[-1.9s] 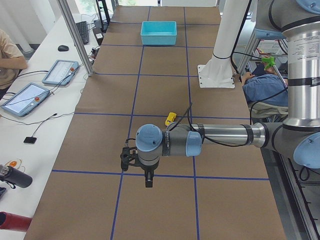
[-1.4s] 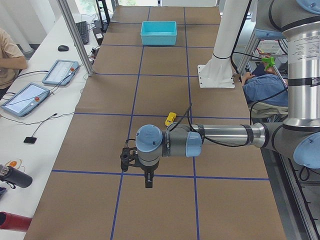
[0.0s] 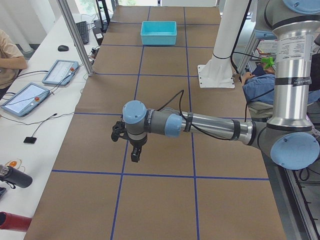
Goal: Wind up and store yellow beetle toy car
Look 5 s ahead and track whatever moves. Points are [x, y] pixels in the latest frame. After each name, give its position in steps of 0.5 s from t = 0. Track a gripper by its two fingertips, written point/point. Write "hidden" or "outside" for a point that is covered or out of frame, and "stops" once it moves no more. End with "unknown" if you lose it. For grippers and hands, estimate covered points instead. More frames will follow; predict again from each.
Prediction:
robot's left gripper: [137, 159]/[142, 142] [135, 127]/[144, 116] [151, 107]/[163, 101] [164, 102]/[178, 102] [170, 105]/[183, 108] [171, 109]/[183, 113] [168, 110]/[180, 114] [167, 111]/[179, 115] [167, 112]/[179, 117] stops

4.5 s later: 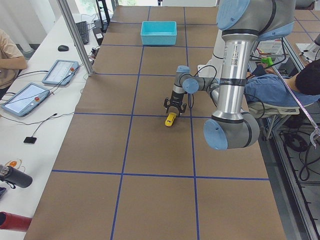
yellow beetle toy car: [170, 119] [171, 119] [171, 119] [169, 119] [157, 117] [146, 115] [137, 114] [137, 112] [138, 110] [139, 109] [143, 110]
robot's left gripper: [167, 113]/[178, 117] [168, 114]/[177, 117] [169, 114]/[178, 117] [170, 114]/[176, 117] [156, 113]/[163, 115] [139, 112]/[146, 113] [135, 109]/[142, 109] [134, 105]/[141, 106] [134, 104]/[141, 104] [137, 104]/[144, 104] [142, 105]/[149, 105]

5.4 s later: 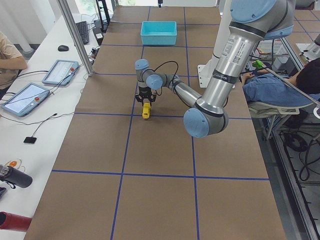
yellow beetle toy car: [146, 110] [146, 111] [147, 112] [147, 112] [147, 114] [148, 116] [149, 118] [150, 119] [150, 121] [150, 123] [150, 124]
robot's left gripper: [144, 106]/[150, 106] [144, 106]/[151, 106] [144, 106]/[151, 106] [144, 107]/[151, 107] [145, 109]/[152, 110] [146, 112]/[152, 112] [147, 113]/[154, 114] [148, 115]/[155, 115] [148, 116]/[155, 117] [148, 118]/[155, 119] [149, 119]/[156, 120]

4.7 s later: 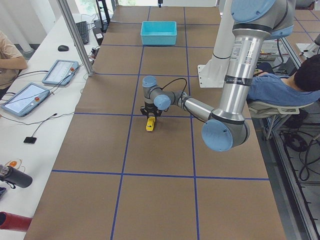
yellow beetle toy car: [150, 124] [150, 125] [150, 126] [150, 127] [150, 129] [149, 130] [149, 131] [149, 133] [149, 133] hidden hidden
robot's left gripper: [149, 119]/[156, 120] [149, 119]/[155, 120] [148, 120]/[155, 121] [148, 122]/[155, 123] [148, 124]/[155, 125] [147, 124]/[154, 126] [147, 126]/[154, 127] [148, 128]/[155, 129] [147, 129]/[154, 130] [144, 128]/[157, 130] [144, 128]/[157, 130]

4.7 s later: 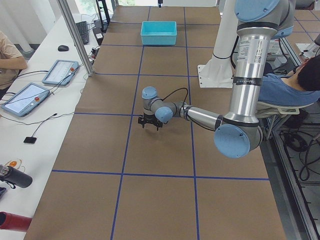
robot's left gripper: [144, 128]/[157, 130] [144, 128]/[156, 130] [140, 129]/[153, 131] [133, 133]/[147, 134] [123, 143]/[138, 136] [120, 158]/[129, 143] [135, 172]/[138, 154] [143, 179]/[145, 160] stops
robot's right gripper: [161, 10]/[162, 6] [160, 9]/[162, 6] [160, 8]/[162, 4] [160, 3]/outside [161, 12]/[158, 7] [170, 31]/[162, 27] [180, 45]/[170, 43] [181, 54]/[171, 52] [179, 56]/[169, 54] [178, 59]/[168, 58] [178, 61]/[169, 59]

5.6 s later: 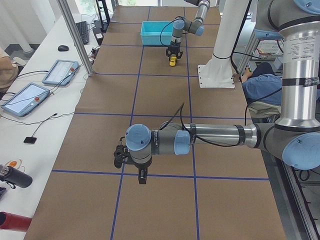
yellow beetle toy car: [173, 61] [170, 55] [167, 47] [164, 39] [160, 30] [159, 28] [159, 32] [159, 35] stops
robot's right gripper: [177, 63]/[170, 62] [174, 60]/[170, 59] [164, 40]/[159, 39] [164, 23]/[159, 23] [163, 26]/[158, 27] [162, 33]/[157, 33] [162, 37]/[157, 37] [163, 36]/[155, 36] [165, 27]/[156, 26] [159, 14]/[153, 11] [159, 2]/outside

